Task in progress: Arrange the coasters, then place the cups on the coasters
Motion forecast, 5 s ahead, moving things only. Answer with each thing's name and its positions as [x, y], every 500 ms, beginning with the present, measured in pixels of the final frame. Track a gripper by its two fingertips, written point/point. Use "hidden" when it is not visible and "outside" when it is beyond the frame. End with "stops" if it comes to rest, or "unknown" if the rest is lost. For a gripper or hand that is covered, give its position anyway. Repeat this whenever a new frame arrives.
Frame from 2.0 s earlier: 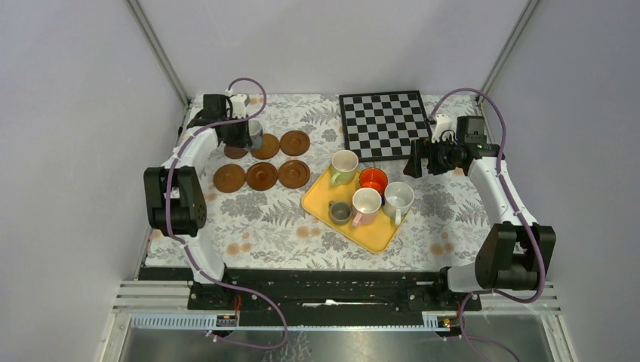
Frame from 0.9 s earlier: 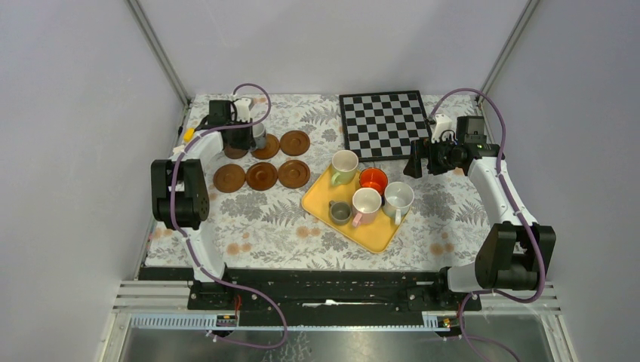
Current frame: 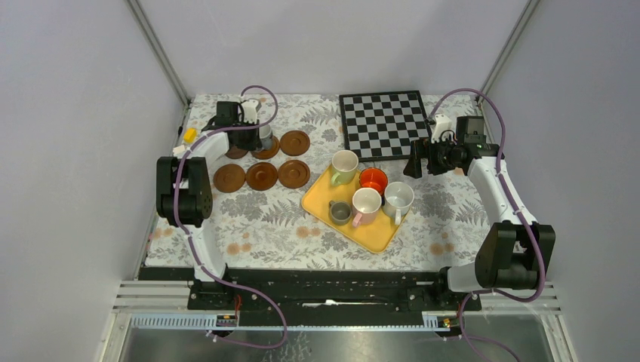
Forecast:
small olive-grey cup: [340, 212] [340, 212] [340, 212] [340, 212] [340, 212] [340, 212] [340, 212] [340, 212] [340, 212] [337, 211] [318, 198]
robot's left gripper: [259, 145]/[261, 145] [258, 145]/[260, 145] [257, 146]/[260, 147] [251, 146]/[261, 147] [242, 139]/[260, 141] [281, 147]/[289, 165] [315, 181]/[311, 197] [333, 196]/[327, 208] [330, 205]/[327, 212] [329, 209]/[328, 211] [311, 199]/[311, 201]
robot's right gripper: [404, 172]/[427, 166] [404, 172]/[427, 166] [404, 172]/[427, 166] [404, 172]/[427, 167] [404, 172]/[427, 167] [404, 173]/[425, 167] [411, 150]/[434, 145] [413, 157]/[436, 153] stops

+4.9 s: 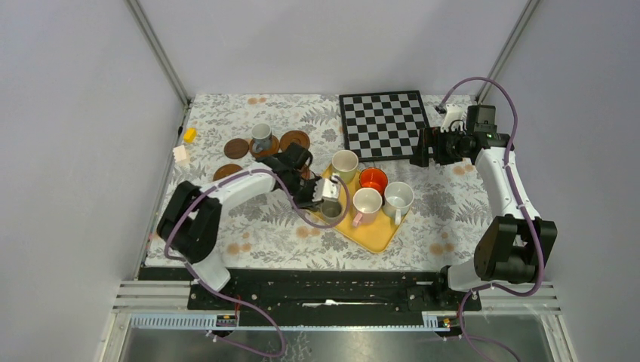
small olive-grey cup: [331, 209] [263, 153] [225, 130] [229, 140] [232, 144] [233, 143] [233, 143] [233, 143] [233, 143] hidden [233, 143]
robot's left gripper: [318, 207]/[317, 210] [258, 156]/[260, 158] [219, 144]/[221, 145] [222, 154]/[224, 154] [224, 154]/[226, 154] [227, 155]/[229, 155] [227, 154]/[230, 155] [225, 154]/[233, 155] [211, 135]/[230, 138] [261, 130]/[279, 141] [319, 166]/[337, 182]

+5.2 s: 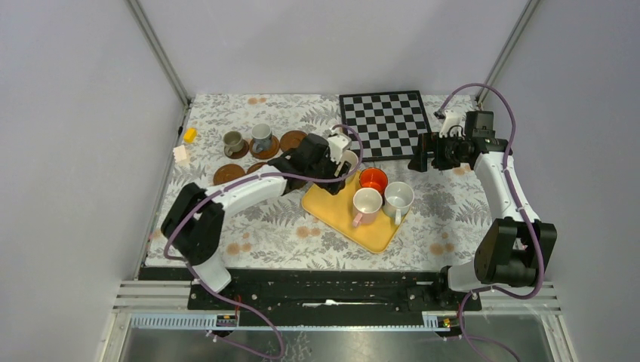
light green mug: [344, 167] [344, 167] [342, 168] [317, 140] [300, 116] [289, 124] [292, 129] stops
robot's left gripper: [328, 173]/[344, 185] [333, 176]/[341, 180] [335, 177]/[338, 179] [313, 152]/[316, 153] [297, 127]/[300, 127] [288, 137]/[291, 137] [292, 138]/[295, 138] stops

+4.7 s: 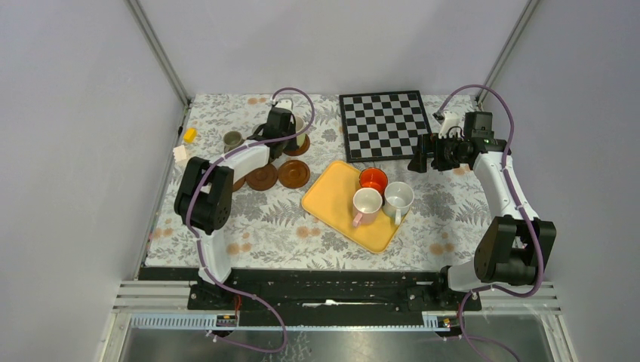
pink mug: [366, 205] [366, 205] [366, 205] [366, 205] [366, 205] [366, 205] [366, 205] [366, 205] [366, 205] [356, 201] [337, 189]
robot's left gripper: [292, 142]/[295, 141] [290, 141]/[295, 141] [287, 139]/[295, 139] [281, 132]/[292, 132] [279, 127]/[307, 131] [302, 170]/[323, 182] [324, 199]/[341, 219] [345, 211]/[361, 228] [350, 211]/[358, 219] [346, 208]/[348, 210] [331, 199]/[333, 202]

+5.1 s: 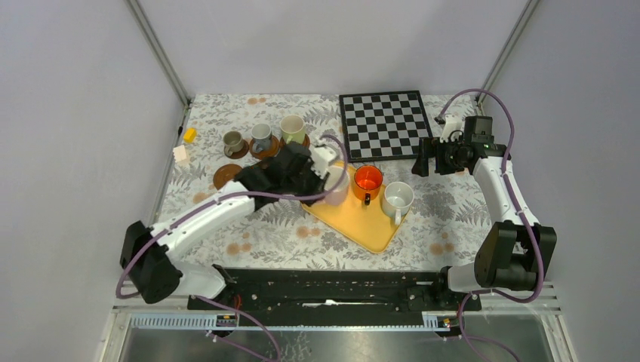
pink mug: [333, 186] [271, 175] [218, 167] stops
robot's left gripper: [320, 192]/[323, 195] [245, 168]/[248, 169] [210, 177]/[213, 177] [211, 175]/[214, 176] [212, 178]/[215, 179] [213, 178]/[216, 179] [212, 177]/[218, 179] [201, 171]/[225, 177] [191, 132]/[219, 141] [238, 116]/[263, 127] [315, 147]/[337, 164]

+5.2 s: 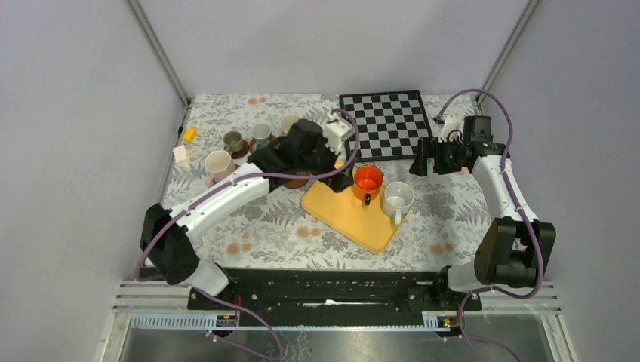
orange mug: [368, 183] [368, 183] [368, 183] [367, 182] [362, 180] hidden hidden [354, 176] [348, 177] [330, 181] [294, 168]
robot's left gripper: [332, 163]/[353, 181] [346, 178]/[370, 192] [351, 196]/[372, 208] [352, 191]/[371, 200] [345, 189]/[360, 195] [354, 182]/[371, 188] [345, 186]/[360, 191] [341, 184]/[349, 187] [343, 187]/[344, 188] [324, 192]/[327, 193] [282, 178]/[285, 179]

